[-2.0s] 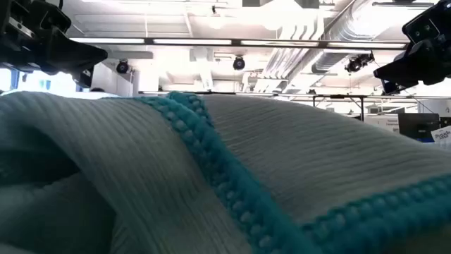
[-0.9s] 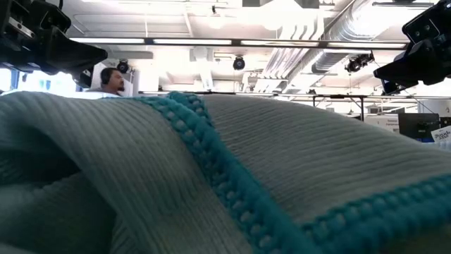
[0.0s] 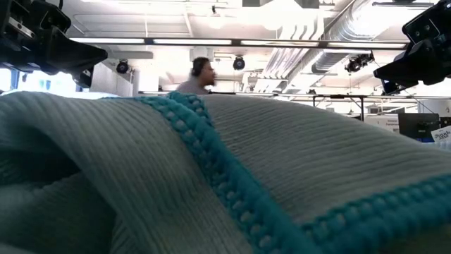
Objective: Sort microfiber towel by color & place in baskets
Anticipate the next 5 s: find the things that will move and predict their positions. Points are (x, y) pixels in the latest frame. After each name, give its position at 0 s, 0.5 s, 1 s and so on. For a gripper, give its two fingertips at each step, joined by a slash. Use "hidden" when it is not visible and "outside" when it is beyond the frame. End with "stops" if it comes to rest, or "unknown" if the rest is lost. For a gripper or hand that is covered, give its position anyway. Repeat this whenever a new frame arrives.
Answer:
robot's right gripper: (376, 76)/(376, 76) (376, 76)/(376, 76) (376, 76)/(376, 76) (375, 74)/(375, 74) (368, 53)/(368, 53) (341, 45)/(341, 45) (307, 54)/(307, 54) (278, 85)/(278, 87) (263, 150)/(260, 144) (258, 150)/(258, 149) (257, 110)/(257, 110)

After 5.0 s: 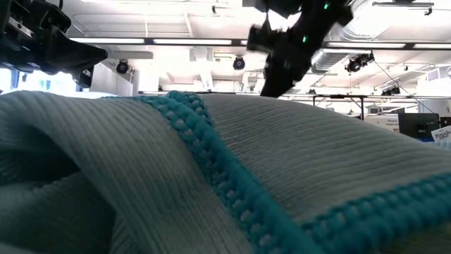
light blue towel: hidden (245, 95) (254, 56) (212, 39) (212, 70) (220, 96) (236, 108) hidden hidden hidden hidden
robot's left gripper: (107, 56)/(107, 56) (107, 56)/(107, 56) (107, 56)/(107, 56) (107, 56)/(107, 56) (107, 56)/(107, 56) (107, 56)/(107, 56) (107, 56)/(107, 56) (108, 56)/(108, 56) (110, 57)/(110, 57) (113, 58)/(113, 58) (118, 62)/(115, 57)
robot's right gripper: (257, 110)/(257, 110) (255, 32)/(255, 32) outside outside (211, 21)/(211, 21) (221, 74)/(221, 74) (234, 88)/(243, 89) (224, 86)/(233, 89) (217, 122)/(220, 123) (221, 96)/(221, 96) (242, 48)/(242, 48)

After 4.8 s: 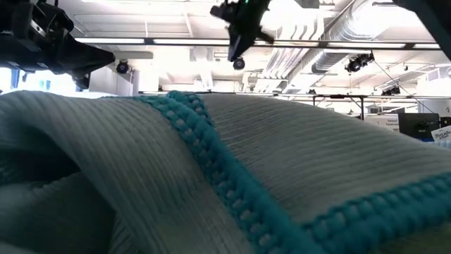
beige towel: hidden hidden hidden hidden hidden hidden hidden hidden hidden (130, 66) (125, 54)
robot's left gripper: (116, 60)/(115, 58) (118, 63)/(114, 56) (119, 68)/(117, 61) (122, 70)/(123, 65) (103, 84)/(105, 82) (75, 119)/(81, 118) (33, 162)/(49, 165) (36, 163)/(39, 164) (105, 95)/(105, 95) (132, 39)/(132, 39) (122, 28)/(122, 28)
robot's right gripper: (231, 60)/(231, 60) (261, 49)/(261, 49) (293, 72)/(293, 72) (306, 96)/(306, 96) (310, 87)/(310, 87) (313, 94)/(313, 94) (314, 96)/(314, 96) stops

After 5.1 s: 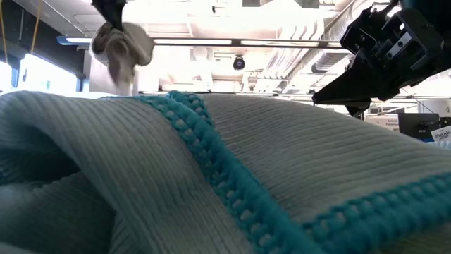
robot's left gripper: (118, 33)/(118, 33) (100, 88)/(100, 88) (94, 113)/(94, 113) (92, 121)/(97, 122) (97, 107)/(106, 108) (103, 75)/(106, 75) (131, 48)/(131, 48) (148, 23)/(148, 23) (171, 52)/(171, 52) (186, 73)/(186, 73) (186, 73)/(186, 73)
robot's right gripper: (315, 101)/(315, 101) (315, 103)/(315, 103) (316, 105)/(316, 105) (316, 105)/(316, 105) (316, 105)/(316, 105) (316, 105)/(316, 105) (309, 105)/(309, 105) (307, 101)/(307, 101) (330, 70)/(330, 70) outside outside

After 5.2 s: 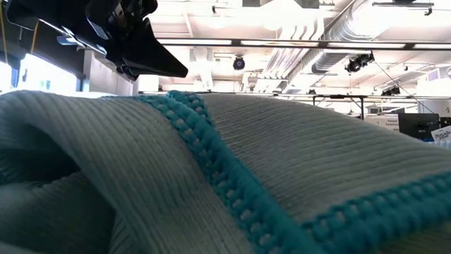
off-white waffle-weave towel: hidden hidden hidden (409, 75) (348, 62) (287, 49) (239, 39) (209, 36) (175, 35) (130, 46) (109, 59)
robot's left gripper: (186, 73)/(186, 73) (186, 73)/(186, 73) (186, 73)/(186, 73) (199, 55)/(199, 55) (218, 25)/(221, 19) outside outside outside outside (149, 11)/(149, 11) (132, 34)/(132, 34)
robot's right gripper: outside outside outside (398, 3)/(398, 4) outside outside outside outside (272, 19)/(273, 30) (323, 119)/(323, 121) (335, 138)/(335, 138)

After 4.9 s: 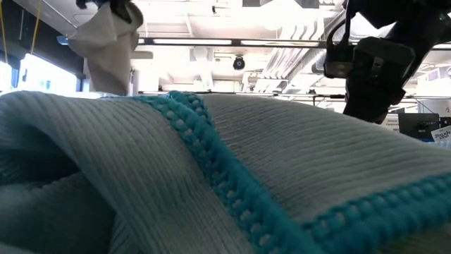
off-white waffle-weave towel: (107, 51) (116, 90) (110, 94) (106, 94) (106, 106) hidden hidden hidden hidden hidden hidden
robot's left gripper: (131, 24)/(131, 24) (129, 77)/(129, 77) (116, 96)/(116, 96) (120, 71)/(120, 71) (111, 103)/(111, 103) (109, 126)/(110, 126) (108, 117)/(112, 118) (110, 103)/(118, 103) (108, 87)/(114, 87) (135, 70)/(135, 70) (157, 39)/(157, 39)
robot's right gripper: (337, 139)/(337, 140) (336, 136)/(336, 136) (337, 133)/(337, 133) (334, 130)/(334, 130) (334, 130)/(334, 130) (333, 129)/(333, 129) (333, 129)/(333, 129) (333, 129)/(333, 129) (332, 129)/(332, 129) (328, 127)/(328, 127) (319, 121)/(319, 121)

